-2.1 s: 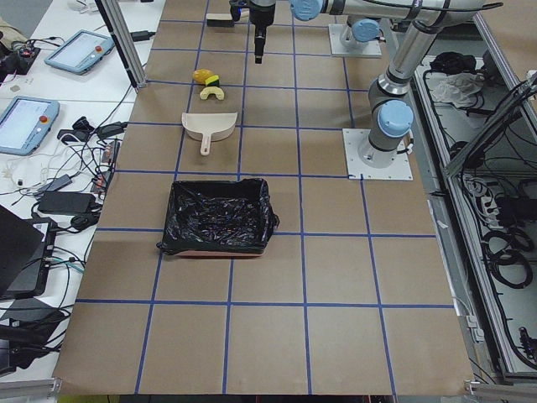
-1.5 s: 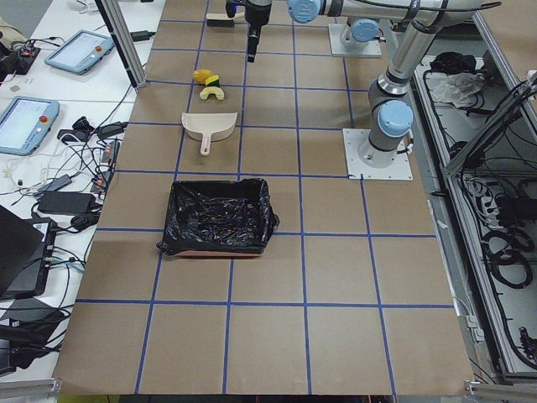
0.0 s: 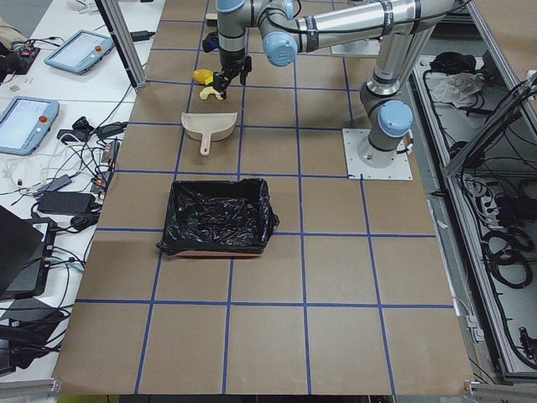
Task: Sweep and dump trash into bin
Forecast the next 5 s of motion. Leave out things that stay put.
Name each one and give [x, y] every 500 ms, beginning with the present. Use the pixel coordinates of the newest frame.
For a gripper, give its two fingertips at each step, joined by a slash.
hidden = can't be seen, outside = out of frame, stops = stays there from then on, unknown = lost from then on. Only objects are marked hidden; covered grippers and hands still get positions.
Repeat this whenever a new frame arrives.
robot's left gripper: [225, 98]/[242, 85] [210, 119]/[233, 112] [199, 133]/[223, 131] [196, 142]/[218, 140] [196, 146]/[217, 145] [199, 147]/[216, 146] [202, 149]/[212, 148] [203, 149]/[211, 148] [201, 142]/[209, 142] stops
robot's right gripper: outside [249, 7]/outside [250, 19]/[250, 10] [250, 20]/[250, 11] [249, 21]/[250, 15] [247, 21]/[248, 15] [246, 19]/[247, 14] [246, 19]/[247, 15] [249, 19]/[249, 17] [247, 18]/[247, 16] [243, 28]/[243, 25]

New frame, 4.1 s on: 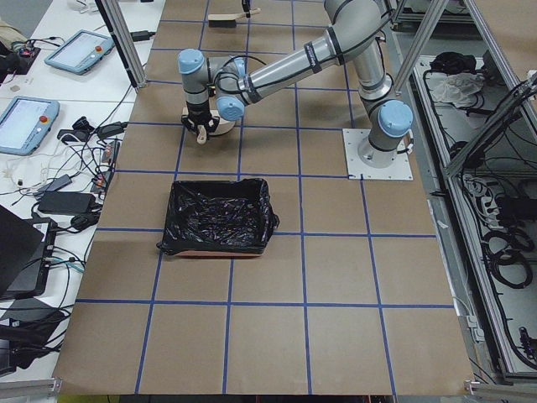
beige hand brush with black bristles: [230, 18] [228, 18] [221, 31] [218, 40] [218, 49] [220, 60] hidden hidden hidden hidden [227, 104]
robot's right gripper: [249, 19]/[249, 16] [246, 20]/[246, 17] [242, 31]/[242, 28] [238, 45]/[239, 42] [238, 56]/[239, 53] [241, 63]/[242, 60] [241, 73]/[242, 70] [239, 83]/[241, 80] [237, 96]/[239, 93] [239, 101]/[241, 98] [240, 110]/[242, 107]

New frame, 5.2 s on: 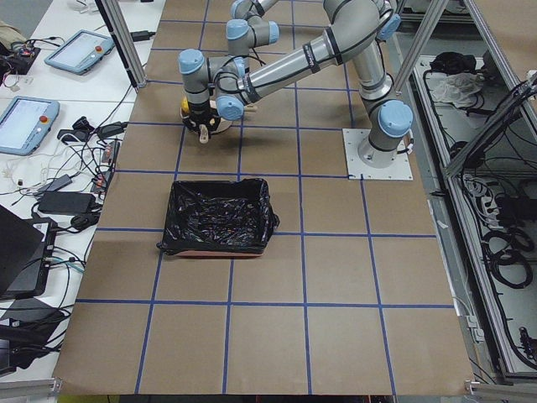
beige hand brush with black bristles: [227, 104] hidden hidden hidden hidden hidden hidden [197, 89] [200, 91] [205, 96] [209, 98]
robot's right gripper: [241, 114]/[244, 111] [246, 114]/[248, 112] [242, 106]/[244, 103] [237, 94]/[239, 92] [232, 87]/[234, 85] [227, 86]/[229, 83] [220, 90]/[222, 87] [219, 93]/[221, 90] [222, 98]/[224, 95] [228, 105]/[230, 102] [231, 107]/[232, 104]

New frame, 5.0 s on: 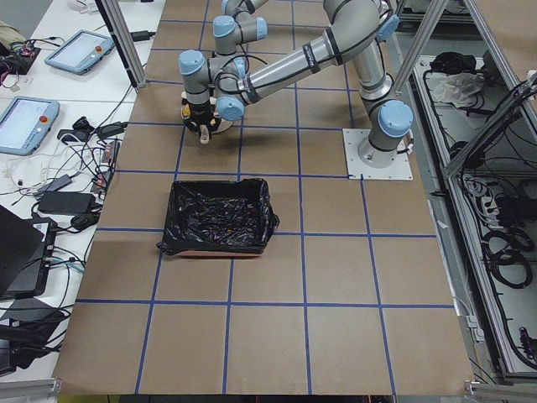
beige dustpan: [206, 121] [204, 119] [203, 117] [202, 115] [203, 118] [204, 121] [209, 137] [218, 166] [227, 195] [232, 216] [231, 225]
beige hand brush with black bristles: [209, 100] [211, 77] [213, 54] [216, 32] [221, 24] [227, 16] [229, 13] [228, 15] stops
pale yellow toy croissant: hidden hidden hidden [211, 113] [214, 115] [217, 118] [223, 134] [233, 163] [244, 192] [246, 214] [242, 222]
robot's left gripper: [202, 138]/[210, 138] [203, 138]/[211, 138] [202, 138]/[210, 138] [202, 139]/[210, 138] [203, 133]/[212, 132] [204, 144]/[213, 142] [212, 176]/[222, 174] [222, 214]/[233, 214] [223, 239]/[234, 239] [213, 250]/[225, 251] [202, 244]/[213, 247]
robot's right gripper: [231, 107]/[232, 104] [224, 94]/[225, 91] [224, 70]/[226, 67] [235, 38]/[236, 35] [244, 18]/[245, 15] [251, 11]/[251, 8] [248, 15]/[248, 12] [245, 16]/[246, 13] stops

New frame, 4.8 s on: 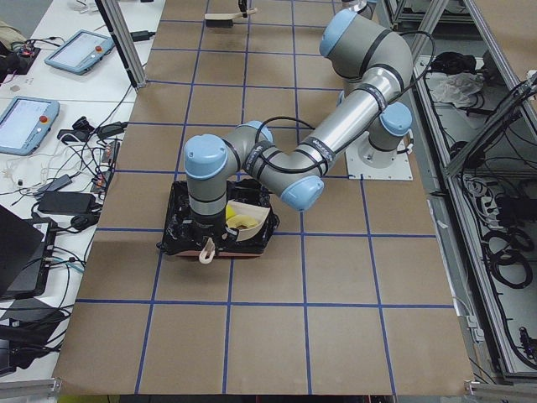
beige dustpan: [232, 224] [230, 227] [229, 230] [228, 227] [227, 219] [217, 212] [214, 189] [212, 159] [210, 130] [208, 123] [205, 123]
orange-yellow toy potato: hidden hidden [217, 200] [227, 202] [247, 206] stops
robot's left gripper: [207, 251]/[218, 253] [193, 238]/[204, 242] [192, 239]/[202, 243] [183, 230]/[193, 235] [184, 219]/[193, 224] [174, 209]/[183, 214] [169, 190]/[178, 195] [176, 161]/[185, 166] [185, 140]/[194, 142] [193, 140]/[201, 140] [193, 138]/[202, 138]
robot's right gripper: [246, 19]/[246, 16] [245, 19]/[246, 14] [241, 14]/[242, 4] outside outside outside outside outside outside outside outside

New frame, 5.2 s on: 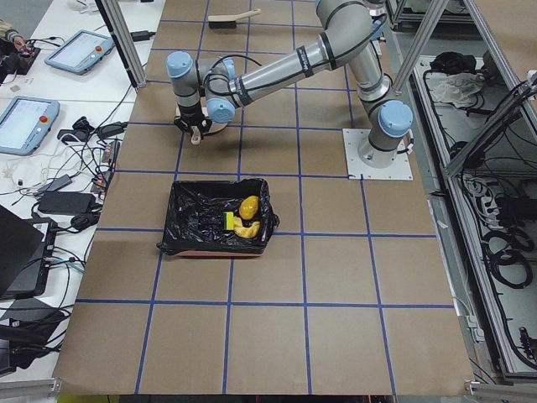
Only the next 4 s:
robot's left gripper: [195, 138]/[203, 138] [199, 139]/[207, 139] [195, 137]/[207, 137] [191, 113]/[205, 114] [207, 84]/[221, 82] [222, 66]/[234, 60] [231, 65]/[243, 49] [240, 68]/[246, 51] [251, 69]/[255, 52]

